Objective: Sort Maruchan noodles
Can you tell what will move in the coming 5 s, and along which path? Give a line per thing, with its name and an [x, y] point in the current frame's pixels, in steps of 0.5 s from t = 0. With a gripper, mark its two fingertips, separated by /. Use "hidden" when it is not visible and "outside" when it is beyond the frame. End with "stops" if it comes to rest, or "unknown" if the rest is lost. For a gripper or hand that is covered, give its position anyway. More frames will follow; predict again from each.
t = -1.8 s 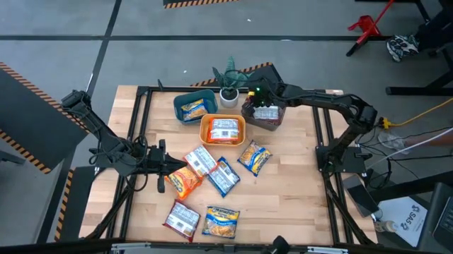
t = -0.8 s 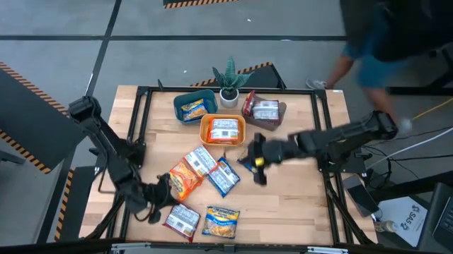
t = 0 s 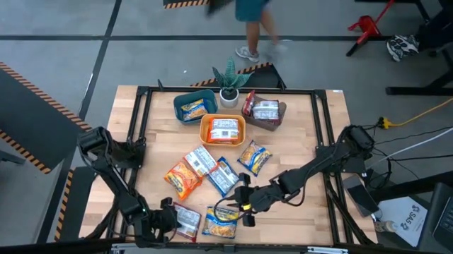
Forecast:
dark red noodle packet: [184, 222] [198, 202] [206, 192] stops
orange noodle packet: [183, 181] [185, 174] stops
orange noodle packet with white label: [201, 162] [201, 156] [200, 153] stops
blue noodle packet with white label: [223, 176] [223, 175] [226, 171] stops
blue and yellow noodle packet: [221, 222] [225, 222] [228, 222] stops
robot's left gripper: [181, 225]/[181, 225] [194, 206]/[194, 206] [208, 196]/[208, 196] [209, 198]/[209, 198] [203, 193]/[203, 193] [195, 190]/[195, 190] stops
robot's right gripper: [227, 206]/[227, 201] [219, 205]/[219, 201] [216, 208]/[216, 204] [219, 220]/[218, 216] [219, 216]/[218, 207] [220, 210]/[219, 201] [225, 204]/[220, 192] [229, 193]/[221, 186] [220, 191]/[214, 185] [218, 194]/[210, 187] [214, 189]/[211, 186]

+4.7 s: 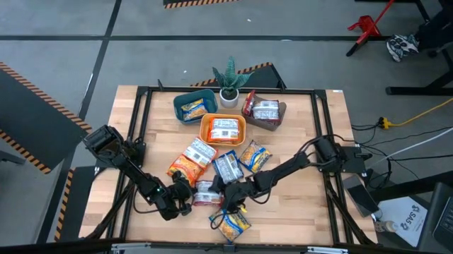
dark red noodle packet: [207, 193] [207, 191] [212, 187] [243, 145] [259, 122] [262, 112] [265, 105] stops
robot's left gripper: [197, 189]/[197, 189] [198, 191]/[198, 191] [197, 189]/[197, 189] [191, 184]/[191, 184] [191, 184]/[191, 184] [191, 183]/[191, 183] [191, 183]/[191, 183] [191, 183]/[191, 183] [191, 183]/[191, 183] [191, 183]/[191, 183] [192, 172]/[192, 172]
robot's right gripper: [216, 195]/[210, 191] [212, 190]/[210, 188] [219, 187]/[218, 183] [237, 159]/[238, 155] [272, 117]/[275, 115] [272, 104]/[274, 105] [266, 106]/[268, 106] [266, 106]/[269, 107] [269, 105]/[273, 107] [276, 98]/[282, 98] [260, 95]/[262, 92]

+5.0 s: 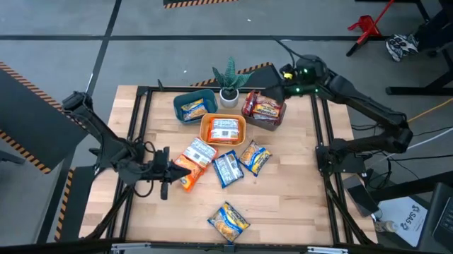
robot's left gripper: [192, 172]/[192, 172] [188, 183]/[188, 183] [202, 177]/[202, 177] [209, 172]/[209, 172] [209, 175]/[209, 175] [203, 188]/[202, 193] [200, 190]/[199, 195] [193, 198]/[192, 203] [187, 182]/[187, 186] [186, 184]/[187, 189] [188, 178]/[189, 182]
robot's right gripper: [260, 95]/[262, 92] [254, 151]/[254, 144] [226, 178]/[227, 169] [222, 180]/[223, 171] [219, 175]/[219, 165] [215, 187]/[214, 175] [210, 184]/[209, 170] [206, 181]/[207, 167] [204, 186]/[206, 173] [223, 189]/[225, 177] [217, 189]/[217, 176]

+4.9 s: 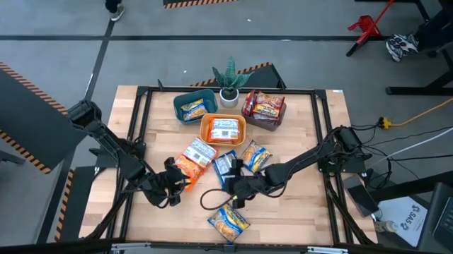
orange noodle packet: [186, 172] [186, 172] [187, 172] [187, 172] [187, 172] [188, 173] [189, 175] [192, 176] [195, 146] [222, 130] [220, 129]
robot's left gripper: [191, 179]/[192, 184] [177, 168]/[178, 172] [176, 166]/[178, 170] [176, 167]/[177, 170] [175, 167]/[177, 170] [176, 169]/[178, 172] [180, 175]/[181, 178] [184, 183]/[185, 186] [179, 167]/[178, 170] [179, 164]/[179, 168] [180, 157]/[180, 161]
robot's right gripper: [222, 189]/[222, 177] [202, 186]/[202, 174] [192, 192]/[189, 181] [195, 190]/[190, 181] [196, 184]/[190, 175] [194, 180]/[188, 172] [193, 177]/[189, 172] [195, 178]/[193, 176] [198, 153]/[197, 149] [226, 131]/[223, 129] [220, 130]/[216, 127]

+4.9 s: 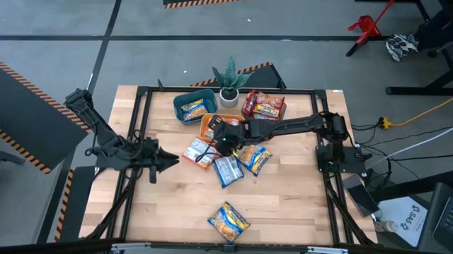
orange noodle packet: [219, 129] [222, 129] [225, 129] [227, 129] stops
robot's left gripper: [180, 158]/[180, 162] [180, 157]/[180, 161] [180, 157]/[180, 161] [179, 159]/[179, 163] [180, 152]/[181, 155] [185, 151]/[186, 154] [185, 146]/[185, 146] [192, 152]/[192, 152] [207, 156]/[207, 156] [222, 164]/[222, 164] [219, 164]/[219, 164]
robot's right gripper: [219, 131]/[216, 128] [226, 127]/[223, 124] [237, 126]/[230, 120] [255, 127]/[249, 116] [243, 156]/[238, 144] [214, 174]/[208, 162] [213, 176]/[206, 165] [223, 180]/[218, 169] [244, 192]/[242, 180] [245, 201]/[245, 188] [237, 195]/[237, 182]

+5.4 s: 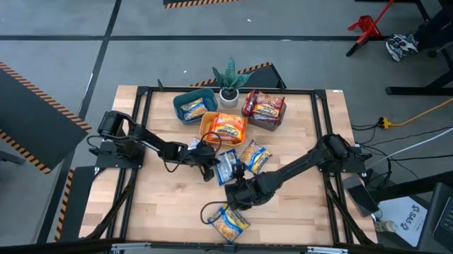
orange noodle packet with white label: [202, 152] [200, 155] [196, 161] [192, 163] [188, 164] [180, 160] [166, 154] stops
blue noodle packet with white label: [227, 167] [225, 169] [222, 172] [218, 176] [214, 180] [206, 174] [194, 165] [193, 167] [197, 175] [208, 181] [212, 183]
robot's left gripper: [217, 164]/[217, 164] [214, 167]/[214, 167] [211, 172]/[211, 172] [209, 175]/[209, 175] [203, 172]/[203, 172] [197, 169]/[197, 169] [195, 159]/[195, 159] [195, 164]/[195, 164] [198, 169]/[198, 169] [219, 177]/[219, 177] [206, 175]/[206, 175]
robot's right gripper: [233, 190]/[231, 178] [235, 185]/[233, 174] [234, 186]/[235, 173] [233, 189]/[235, 177] [233, 191]/[235, 179] [231, 194]/[233, 182] [228, 196]/[230, 183] [227, 197]/[228, 184] [216, 192]/[219, 179] [220, 198]/[222, 185] [222, 202]/[225, 189]

